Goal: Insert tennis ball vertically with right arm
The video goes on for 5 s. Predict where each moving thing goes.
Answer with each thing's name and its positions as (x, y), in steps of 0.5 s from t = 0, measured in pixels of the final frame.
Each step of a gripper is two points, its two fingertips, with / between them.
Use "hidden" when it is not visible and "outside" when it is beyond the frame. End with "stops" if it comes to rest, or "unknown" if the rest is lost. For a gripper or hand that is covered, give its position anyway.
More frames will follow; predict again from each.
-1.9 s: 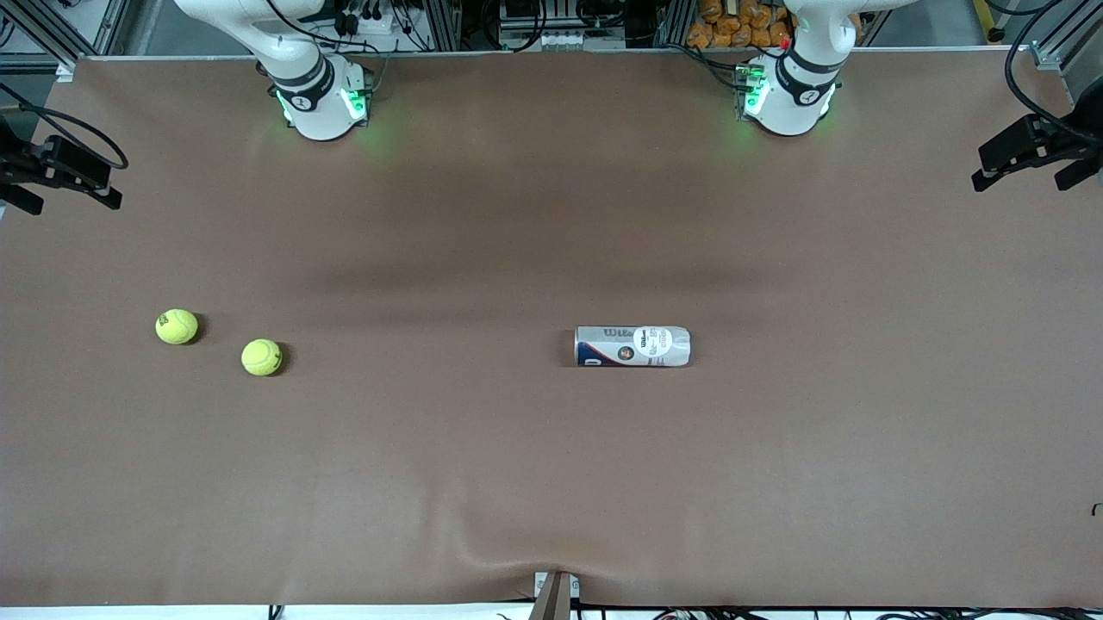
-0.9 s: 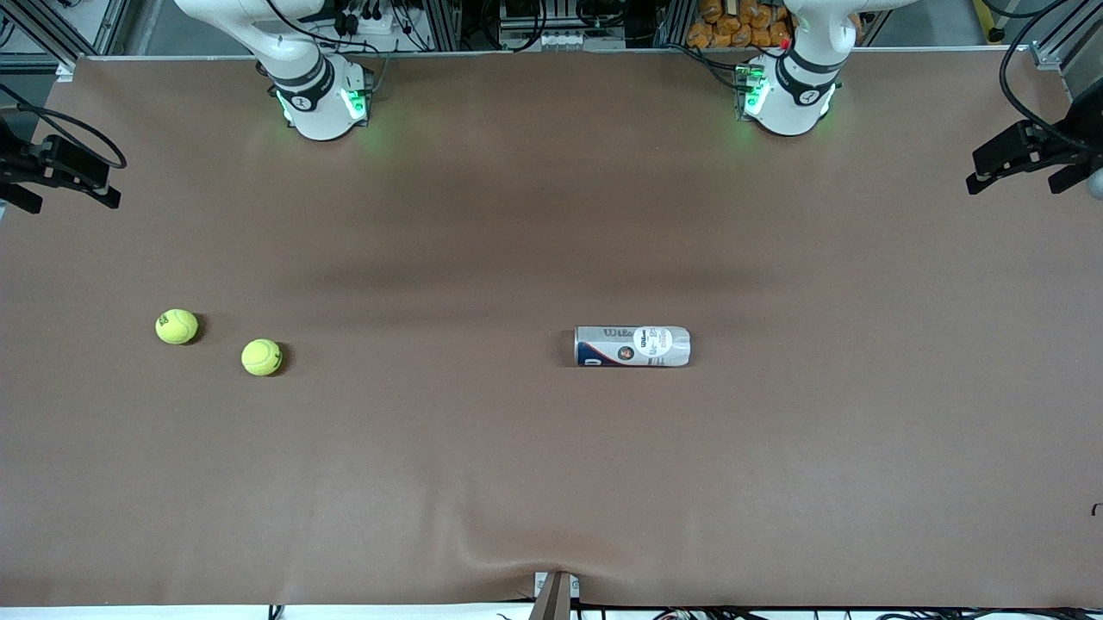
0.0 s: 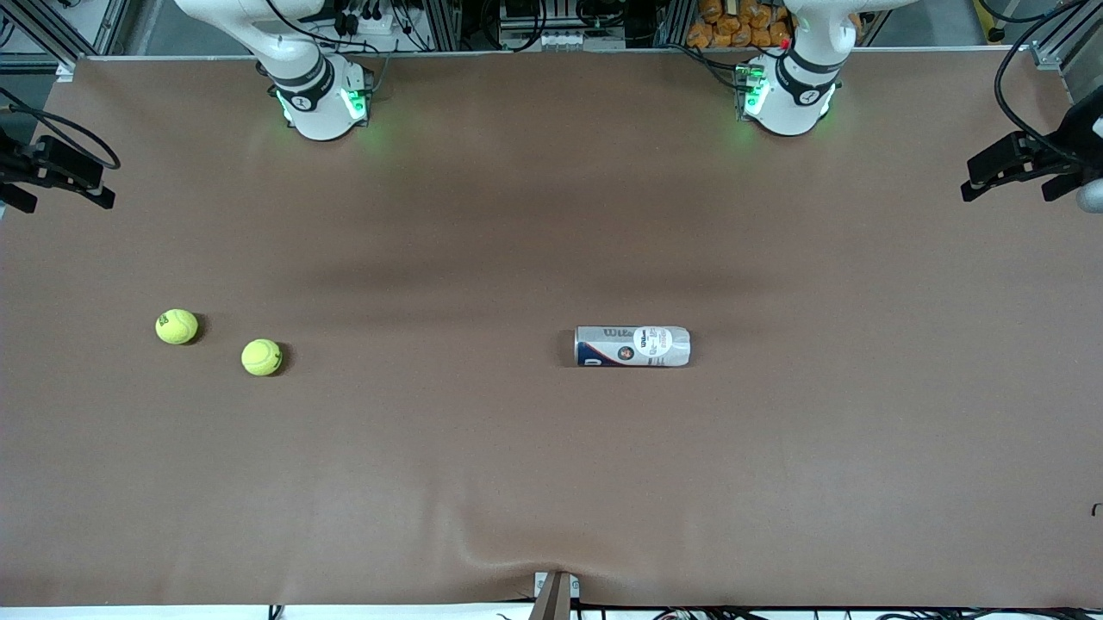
robot's left gripper: (966, 195)/(1040, 193) (957, 202)/(1030, 201) (940, 209)/(1011, 209) (848, 230)/(914, 240) (703, 279)/(758, 304) (650, 309)/(689, 344) (647, 322)/(666, 365) (649, 322)/(656, 368) (647, 320)/(649, 365) (649, 318)/(650, 362) (656, 315)/(658, 359)

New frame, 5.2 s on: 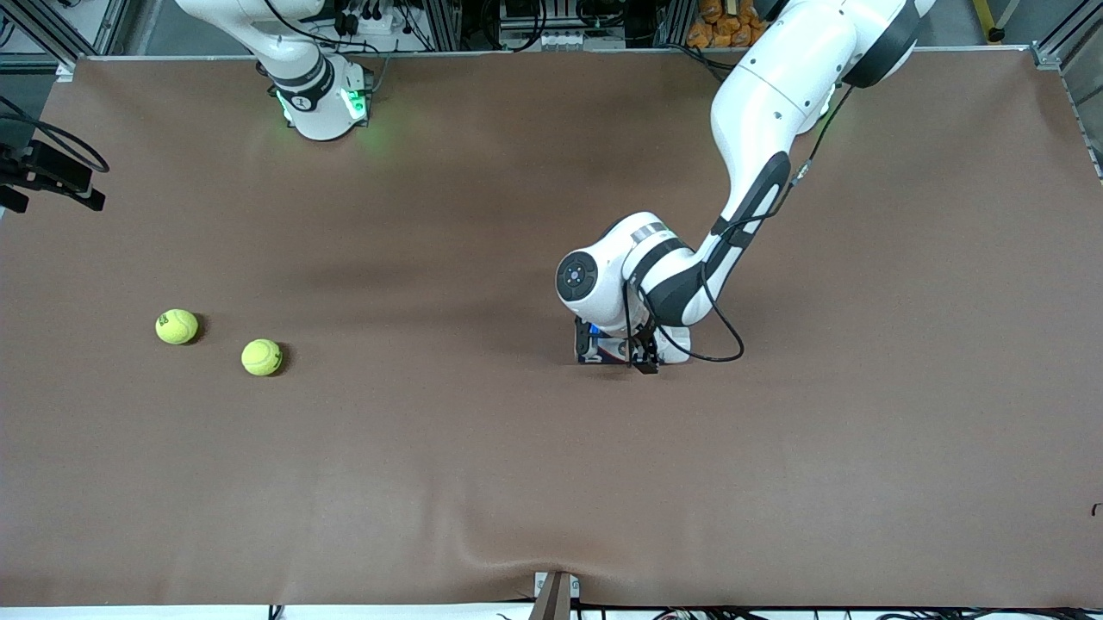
tennis ball can: (632, 346) (632, 346) (632, 346) (631, 346) (629, 346) (604, 348) (548, 359) (510, 372) (500, 374) (495, 367) (490, 359)
robot's left gripper: (658, 316)/(659, 360) (658, 316)/(661, 359) (666, 320)/(669, 363) (666, 324)/(669, 360) (666, 328)/(669, 358) (642, 334)/(644, 364) (585, 352)/(593, 382) (530, 378)/(547, 407) (505, 379)/(524, 406) (491, 366)/(509, 392) (488, 359)/(507, 385)
robot's right gripper: (28, 206)/(100, 204) (31, 209)/(102, 207) (33, 218)/(102, 215) (41, 225)/(109, 222) (40, 225)/(108, 222) (36, 225)/(105, 223) (84, 262)/(145, 260) (163, 323)/(215, 323) (198, 351)/(245, 351) (215, 355)/(260, 355) (229, 357)/(273, 358)

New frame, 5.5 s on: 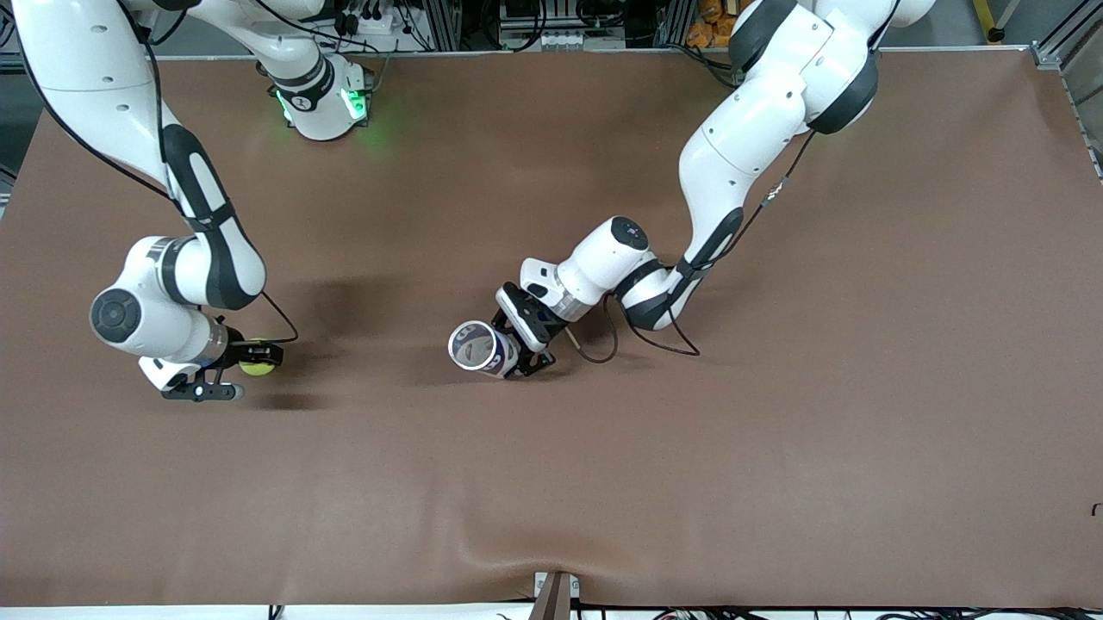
tennis ball can: (486, 351) (480, 338) (474, 324) stops
yellow tennis ball: (259, 356) (302, 333) (346, 310) (408, 277) (449, 284) (462, 305) (469, 316) (478, 329) stops
robot's left gripper: (488, 351)/(505, 376) (472, 333)/(487, 359) (474, 331)/(488, 356) (474, 330)/(488, 356) (474, 330)/(488, 356) (474, 330)/(488, 356) stops
robot's right gripper: (244, 359)/(275, 360) (249, 339)/(282, 346) (333, 307)/(369, 320) (395, 274)/(431, 289) (437, 280)/(470, 297) (445, 299)/(477, 316) (440, 301)/(480, 323) (397, 305)/(444, 331) (194, 347)/(246, 356) (122, 343)/(174, 338) (123, 329)/(168, 320)

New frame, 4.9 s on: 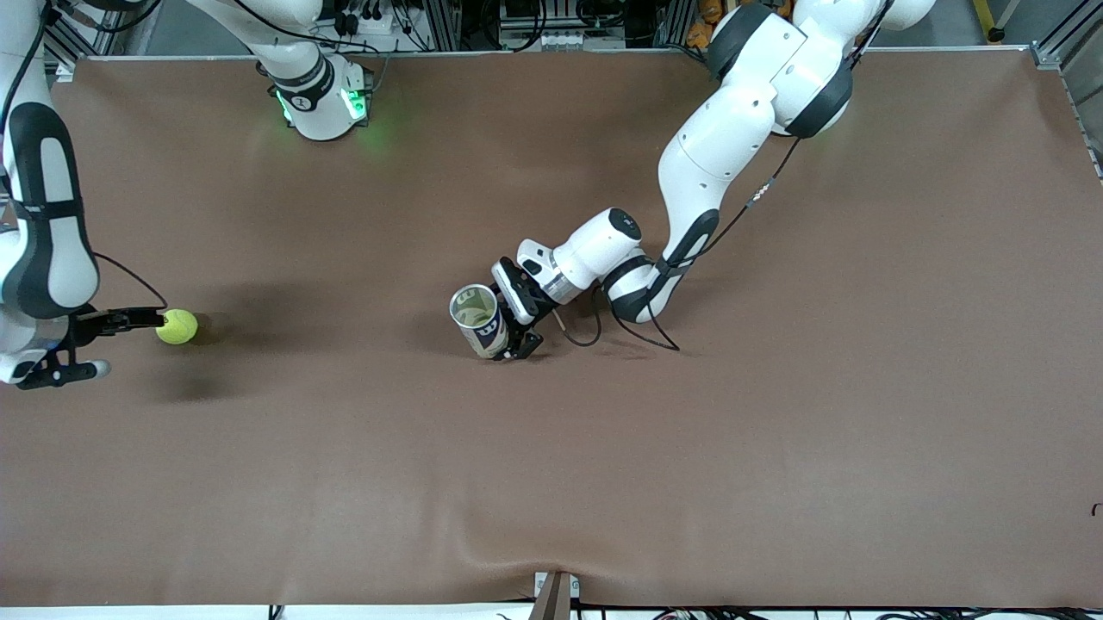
yellow tennis ball: (176, 325) (176, 325) (181, 325) (184, 327) (248, 331) (383, 298) (475, 287) (473, 295) (470, 302) (472, 312) (474, 315)
robot's right gripper: (111, 329)/(158, 321) (141, 326)/(184, 316) (159, 330)/(191, 321) (155, 335)/(184, 326) (223, 334)/(253, 337) (368, 287)/(402, 304) (463, 274)/(494, 295) (460, 282)/(491, 303) (452, 286)/(482, 307) (417, 297)/(460, 329) (378, 277)/(426, 310)

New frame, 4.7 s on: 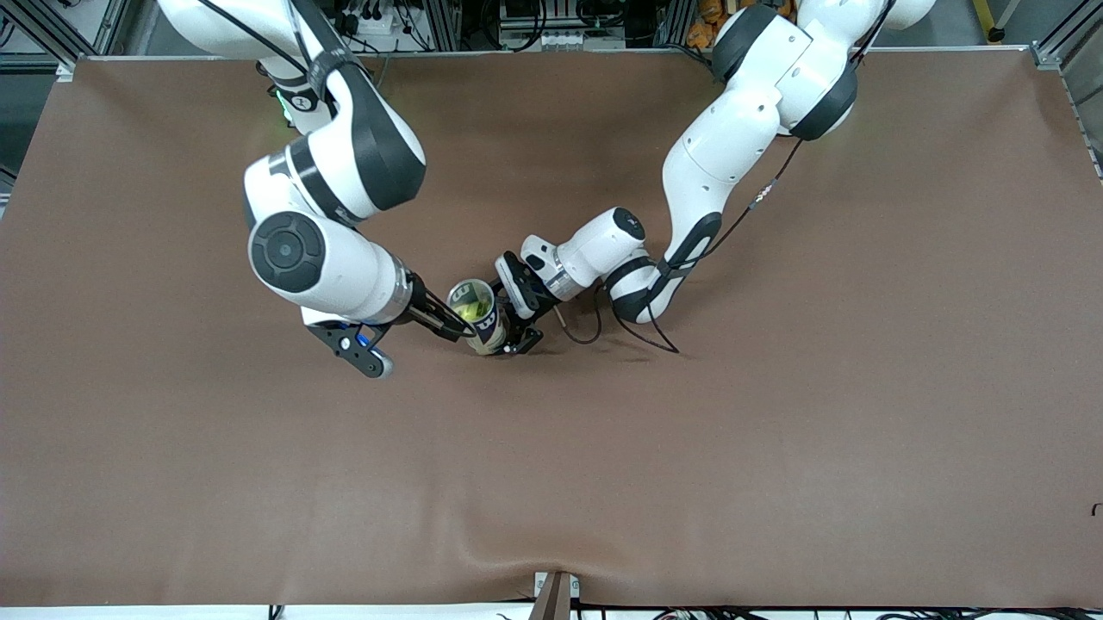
robot's left gripper: (477, 315)/(494, 353) (477, 315)/(494, 353) (474, 310)/(492, 349) (496, 302)/(517, 341) (535, 308)/(560, 346) (544, 324)/(576, 357) (580, 357)/(621, 385) (646, 359)/(696, 381) (748, 358)/(809, 368) (871, 349)/(940, 346) (915, 328)/(992, 322)
robot's right gripper: (410, 293)/(454, 325) (335, 283)/(386, 312) (87, 282)/(145, 290) (2, 162)/(76, 168) (13, 175)/(86, 184) (7, 158)/(85, 164) (9, 187)/(87, 193) (22, 204)/(97, 209) stops

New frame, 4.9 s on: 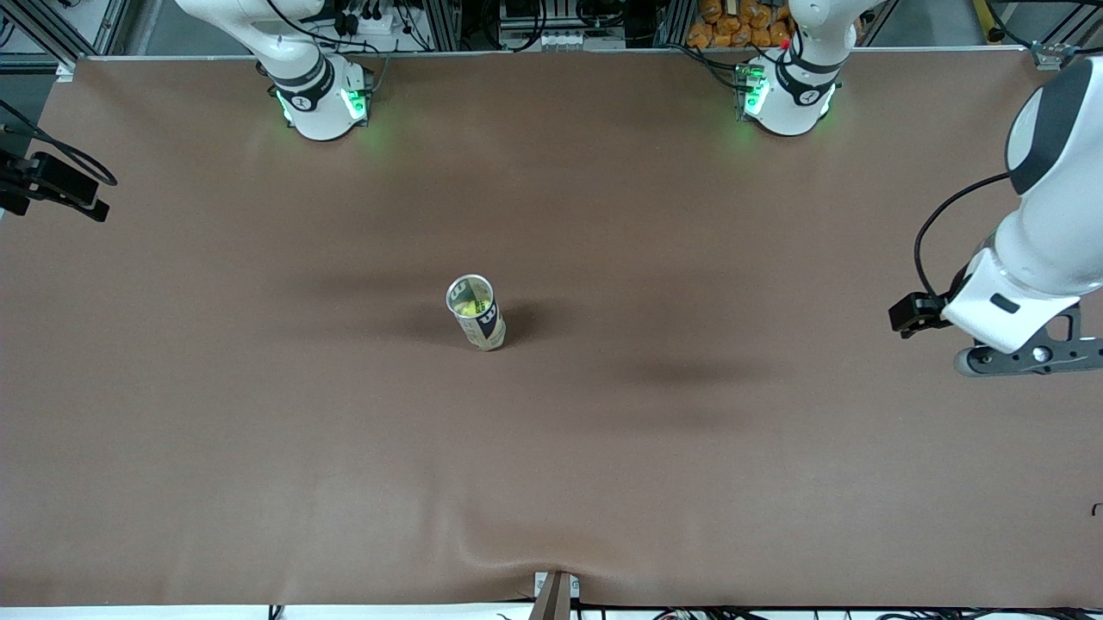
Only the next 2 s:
robot's left gripper: (909, 331)/(985, 323) (996, 265)/(1077, 255) (984, 201)/(1061, 190) (959, 188)/(1032, 180) (939, 186)/(1013, 182)

